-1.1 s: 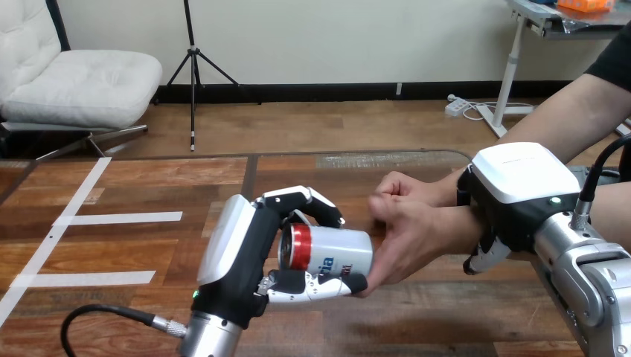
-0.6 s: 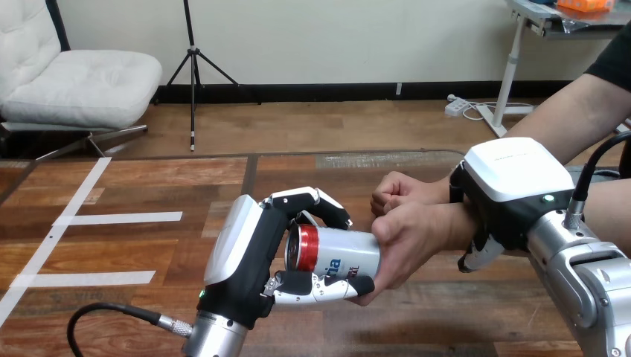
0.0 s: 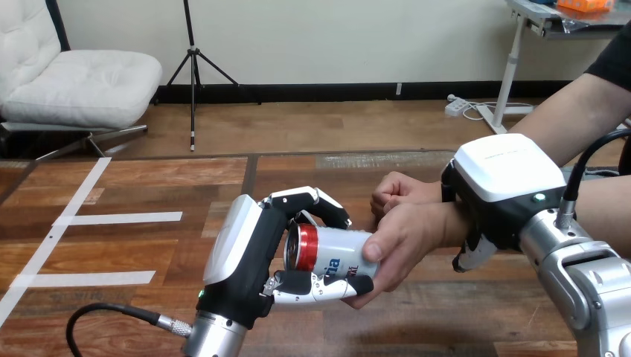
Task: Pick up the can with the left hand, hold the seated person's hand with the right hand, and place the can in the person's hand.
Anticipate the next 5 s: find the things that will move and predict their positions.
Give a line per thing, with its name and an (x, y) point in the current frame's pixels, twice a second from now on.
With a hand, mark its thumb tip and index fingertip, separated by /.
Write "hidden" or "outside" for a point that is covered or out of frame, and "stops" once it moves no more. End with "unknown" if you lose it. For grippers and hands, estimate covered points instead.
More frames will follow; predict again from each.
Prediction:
left robot hand: (372, 285)/(349, 225) (369, 283)/(346, 224) (368, 282)/(345, 223) (368, 282)/(345, 223) (367, 282)/(344, 223) (368, 282)/(345, 223) (369, 284)/(349, 224) (372, 294)/(359, 219) (376, 300)/(362, 183) (375, 297)/(345, 154) (377, 296)/(344, 153)
right robot hand: (457, 267)/(450, 198) (450, 266)/(440, 198) (444, 266)/(433, 199) (442, 269)/(430, 201) (440, 268)/(427, 201) (441, 268)/(428, 201) (439, 271)/(424, 202) (419, 278)/(392, 197) (420, 285)/(382, 202) (417, 287)/(378, 204) (416, 288)/(375, 201)
person's left hand: (370, 253)/(347, 302) (363, 254)/(342, 302) (360, 253)/(338, 301) (359, 254)/(337, 302) (359, 254)/(337, 302) (360, 254)/(338, 302) (362, 256)/(341, 302) (368, 263)/(348, 310) (373, 271)/(348, 314) (372, 267)/(347, 309) (370, 265)/(340, 293)

